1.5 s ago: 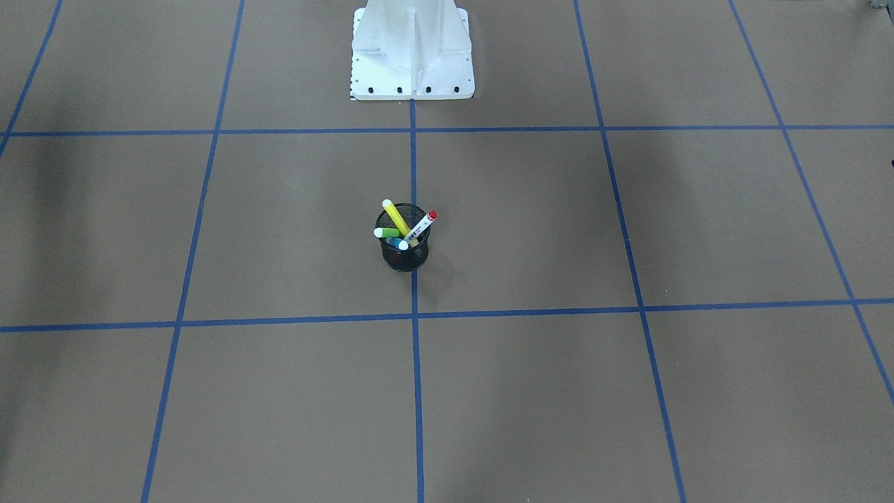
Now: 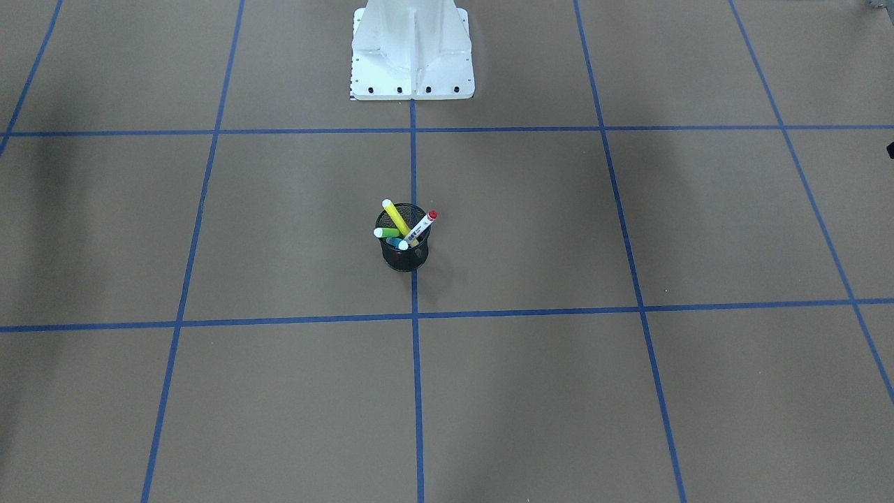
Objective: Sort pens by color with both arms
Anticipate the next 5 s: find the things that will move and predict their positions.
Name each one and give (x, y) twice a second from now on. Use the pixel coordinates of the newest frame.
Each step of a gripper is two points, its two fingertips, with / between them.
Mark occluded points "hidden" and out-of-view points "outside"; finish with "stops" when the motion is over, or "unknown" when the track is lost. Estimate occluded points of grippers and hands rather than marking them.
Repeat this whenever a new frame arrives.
robot's right gripper: outside outside (78, 205)/(17, 214) (229, 206)/(168, 220) (355, 217)/(307, 230) (434, 240)/(379, 255) (418, 239)/(378, 254) (413, 235)/(387, 245) (407, 238)/(394, 243) (408, 240)/(391, 246) (413, 239)/(384, 250)

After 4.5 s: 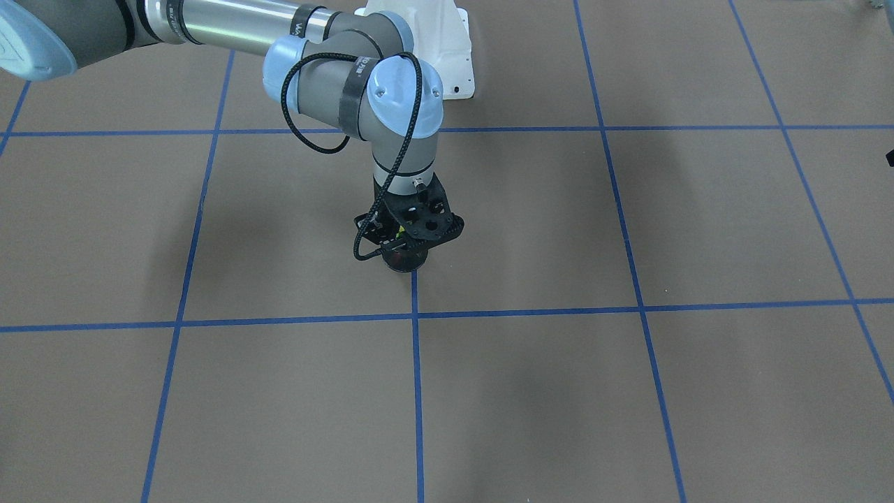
blue pen: hidden hidden hidden hidden hidden hidden hidden (372, 258) (361, 295) (346, 328) (333, 341)
robot's right gripper: (408, 240)/(391, 246) (413, 239)/(384, 250) (423, 240)/(395, 249) (418, 243)/(393, 251) (412, 245)/(395, 250) (406, 244)/(396, 247) (404, 216)/(393, 219) (392, 217)/(380, 221) (359, 279)/(346, 282) (350, 312)/(338, 313) (330, 333)/(319, 334)

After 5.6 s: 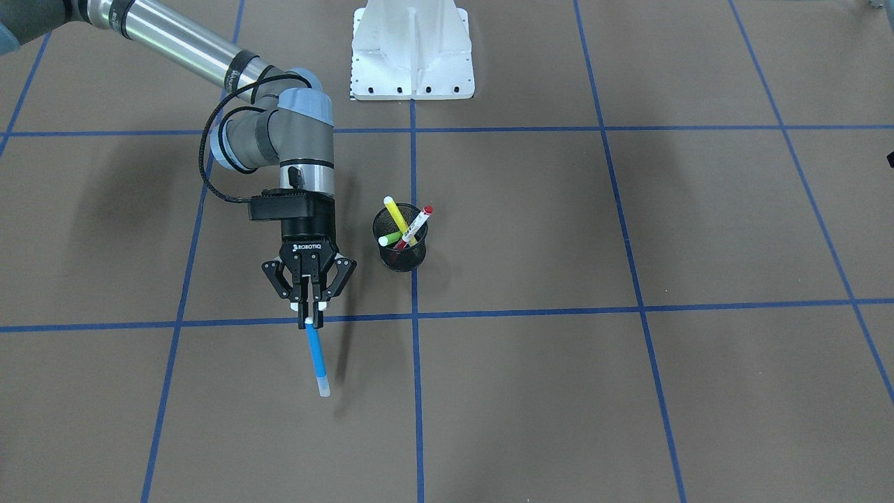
robot's left gripper: outside/(892, 163) outside/(892, 158) outside outside outside outside outside (837, 181)/(782, 185) (622, 177)/(570, 178) (518, 191)/(468, 189) (469, 204)/(422, 201)
robot's right gripper: (316, 330)/(305, 331) (307, 329)/(296, 329) (300, 336)/(290, 336) (320, 331)/(309, 331) (324, 328)/(313, 328) (348, 312)/(310, 313) (361, 273)/(305, 280) (324, 263)/(264, 275) (231, 251)/(169, 260) (144, 236)/(82, 245) (113, 237)/(50, 247)

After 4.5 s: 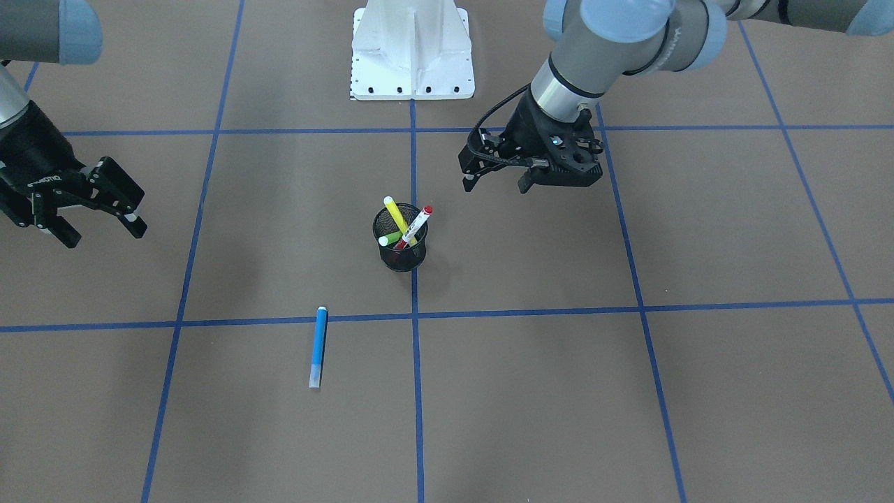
red and white marker: (413, 231) (413, 231) (413, 231) (413, 231) (413, 231) (409, 224) (401, 215) (394, 231) (388, 278) (382, 326) (379, 354)
robot's left gripper: (519, 191)/(468, 189) (470, 204)/(422, 201) (451, 211)/(411, 208) (442, 212)/(407, 210) (431, 215)/(414, 214) (426, 213)/(416, 213) (416, 193)/(406, 192) (429, 171)/(419, 169) (434, 224)/(422, 224) (391, 287)/(379, 289) (394, 332)/(382, 335)
robot's right gripper: (145, 236)/(83, 245) (113, 237)/(50, 247) (109, 238)/(47, 248) (107, 238)/(45, 248) (101, 238)/(38, 249) (90, 238)/(25, 250) (89, 239)/(24, 252) (89, 239)/(23, 251) (84, 238)/(17, 250) (80, 239)/(13, 251) (76, 244)/(8, 255)

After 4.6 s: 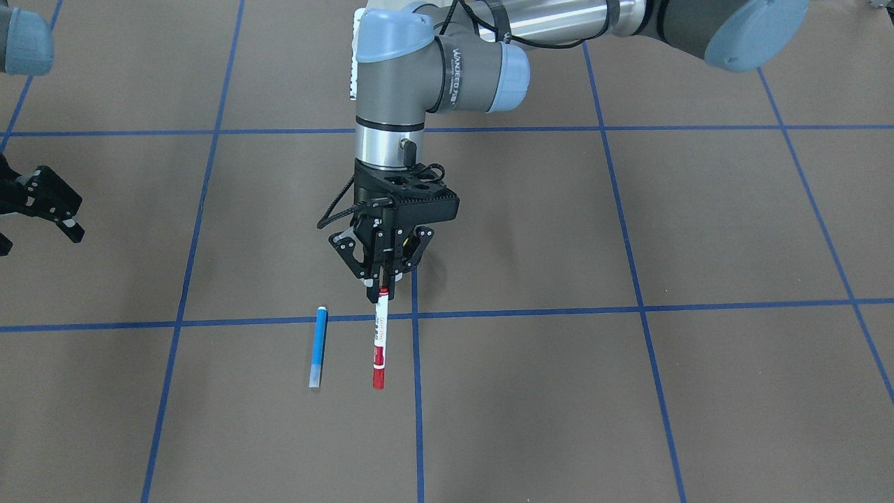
red and white marker: (380, 338) (379, 359) (377, 378) (372, 366) stops
robot's left gripper: (387, 300)/(375, 302) (393, 340)/(381, 344) (381, 343)/(370, 346) (375, 331)/(364, 334) (376, 325)/(359, 329) (383, 317)/(339, 326) (430, 299)/(384, 304) (556, 260)/(513, 259) (639, 241)/(599, 239) (686, 234)/(646, 230) (688, 233)/(647, 229)
robot's right gripper: (79, 240)/(12, 252) (75, 244)/(8, 254) (73, 243)/(6, 253) (73, 244)/(5, 254) (74, 245)/(6, 255) (76, 246)/(8, 256) (106, 254)/(38, 264) (264, 244)/(208, 247) (350, 219)/(300, 225) (370, 226)/(324, 239) (388, 234)/(350, 245)

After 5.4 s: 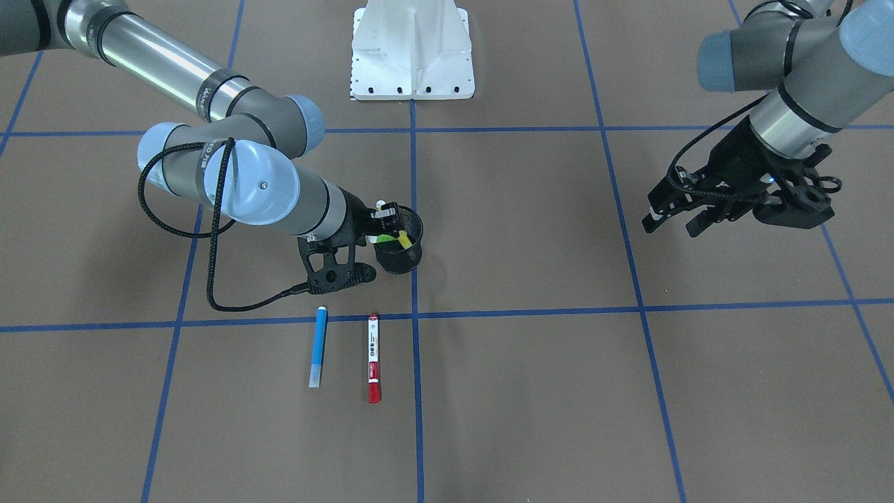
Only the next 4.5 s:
green pen: (390, 236) (391, 237) (392, 237) (389, 236) (386, 234) (389, 249) (404, 292) (430, 329) (437, 351) (431, 367)
robot's right gripper: (396, 232)/(364, 241) (395, 231)/(368, 239) (385, 236)/(375, 238) (380, 239)/(372, 242) (377, 234)/(369, 237) (371, 228)/(362, 232) (384, 269)/(373, 273) (433, 294)/(422, 296) (436, 327)/(425, 328) (434, 341)/(423, 342)

